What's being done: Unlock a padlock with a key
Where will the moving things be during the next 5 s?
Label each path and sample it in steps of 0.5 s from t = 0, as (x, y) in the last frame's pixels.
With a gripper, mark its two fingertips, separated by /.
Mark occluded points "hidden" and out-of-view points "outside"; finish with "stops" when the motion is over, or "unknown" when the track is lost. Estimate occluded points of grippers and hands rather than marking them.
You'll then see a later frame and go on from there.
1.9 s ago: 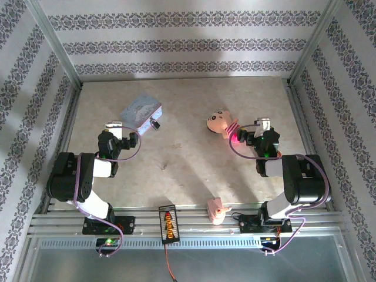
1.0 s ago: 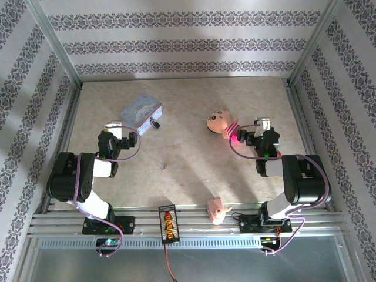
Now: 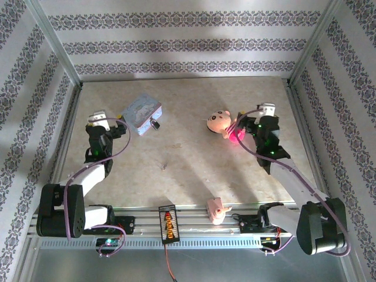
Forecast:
light blue tin box: (142, 114) (142, 114) (142, 114) (143, 115) (146, 116) (151, 117) (157, 120) (162, 121) (165, 122) stops
small black padlock: (155, 124) (155, 124) (155, 124) (156, 125) (158, 125) (160, 127) (166, 130) (170, 133) (172, 134) (174, 135) hidden
robot's left gripper: (97, 120)/(118, 115) (103, 100)/(122, 93) (125, 102)/(141, 97) (132, 106)/(148, 103) (137, 105)/(152, 103) (143, 105)/(158, 104) (149, 106)/(163, 106) (161, 109)/(174, 110) (164, 108)/(178, 111) (148, 103)/(163, 102) (170, 122)/(181, 135)
robot's right gripper: (244, 112)/(266, 115) (209, 123)/(227, 121) (189, 131)/(202, 130) (178, 142)/(189, 140) (161, 159)/(174, 155) (160, 165)/(174, 160) (169, 166)/(174, 164) (194, 165)/(194, 165) (204, 154)/(204, 154) (207, 141)/(208, 141) (202, 126)/(202, 126)

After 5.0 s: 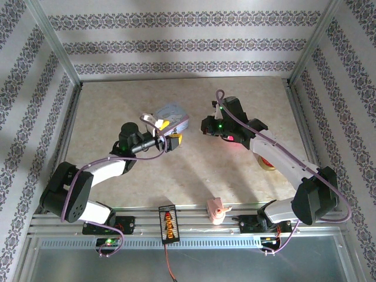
small silver key: hidden hidden hidden hidden (197, 129) (189, 143) (190, 145) (189, 144) (193, 136) (196, 123) (194, 117)
robot's left gripper: (170, 123)/(181, 134) (191, 129)/(197, 142) (196, 124)/(200, 131) (198, 125)/(198, 125) (196, 129)/(196, 129) (184, 145)/(184, 145) (185, 147)/(185, 147) (185, 147)/(185, 147) (179, 134)/(181, 150) (177, 115)/(186, 125) (185, 109)/(190, 113)
robot's right gripper: (202, 126)/(203, 126) (198, 118)/(198, 118) (196, 119)/(197, 119) (195, 120)/(196, 120) (197, 120)/(202, 120) (196, 132)/(201, 129) (186, 143)/(189, 141) (186, 142)/(186, 142) (195, 133)/(195, 133) (200, 118)/(200, 118) (195, 109)/(195, 109)

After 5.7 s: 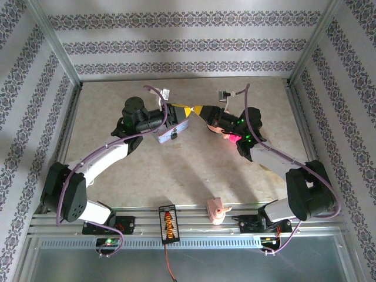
small silver key: (192, 109) (190, 110) (190, 110) (190, 110) (187, 112) (185, 116) (184, 126) (183, 129) stops
robot's left gripper: (188, 108)/(190, 109) (187, 106)/(188, 107) (185, 105)/(187, 106) (187, 106)/(188, 107) (186, 108)/(186, 108) (182, 114)/(182, 114) (181, 124)/(181, 124) (180, 127)/(180, 127) (180, 129)/(180, 129) stops
robot's right gripper: (194, 108)/(194, 108) (193, 109)/(193, 109) (193, 108)/(193, 108) (192, 109)/(192, 109) (192, 108)/(192, 109) (194, 111)/(196, 111) (193, 131)/(195, 125) (187, 134)/(188, 128) (182, 134)/(183, 130) stops

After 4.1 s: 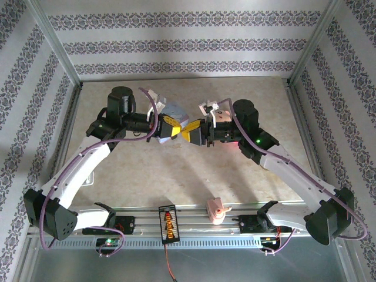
small silver key: (181, 131) (180, 131) (180, 131) (180, 131) (180, 131) (184, 130) (202, 123) (211, 124) (214, 132) stops
robot's left gripper: (180, 129)/(180, 129) (180, 130)/(180, 130) (179, 130)/(179, 130) (179, 131)/(179, 131) (179, 130)/(179, 130) (179, 124)/(180, 131) (158, 102)/(177, 106) (160, 126)/(178, 123) (169, 136)/(186, 131) (172, 137)/(185, 134) (168, 131)/(179, 129)
robot's right gripper: (182, 134)/(183, 130) (182, 133)/(182, 130) (181, 133)/(182, 129) (182, 133)/(182, 130) (182, 133)/(182, 131) (183, 132)/(183, 132) (205, 125)/(205, 125) (215, 124)/(215, 124) (216, 133)/(216, 133) (216, 137)/(216, 137) (216, 136)/(216, 136)

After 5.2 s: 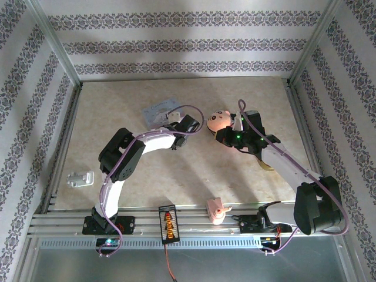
light blue tin box: (164, 117) (164, 117) (164, 117) (164, 117) (164, 117) (166, 118) (169, 121) (171, 123) stops
small silver key: (213, 134) (213, 133) (213, 133) (213, 133) (211, 134) (206, 143) (196, 148) (191, 145) (189, 144) stops
robot's left gripper: (166, 130)/(178, 128) (168, 129)/(178, 128) (168, 130)/(177, 129) (168, 131)/(177, 129) (170, 131)/(176, 129) (174, 134)/(179, 132) (180, 139)/(184, 136) stops
robot's right gripper: (216, 136)/(216, 136) (215, 135)/(216, 135) (215, 135)/(216, 135) (215, 135)/(216, 135) (213, 136)/(213, 136) (209, 146)/(209, 146) (198, 150)/(198, 150) (194, 147)/(194, 147) stops

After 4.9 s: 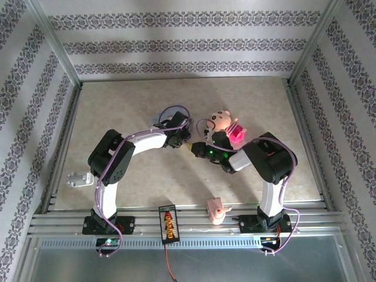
small silver key: (187, 144) (187, 144) (187, 144) (189, 143) (190, 143) (189, 142) (189, 142) (189, 141) (191, 140) (192, 139) (194, 136)
robot's right gripper: (191, 146)/(191, 146) (192, 147)/(192, 147) (192, 147)/(192, 147) (192, 145)/(192, 145) (192, 145)/(192, 145) (192, 145)/(192, 145) (192, 145)/(192, 145) (193, 142)/(193, 142) (193, 140)/(193, 140) (195, 139)/(195, 139) (198, 135)/(198, 135)

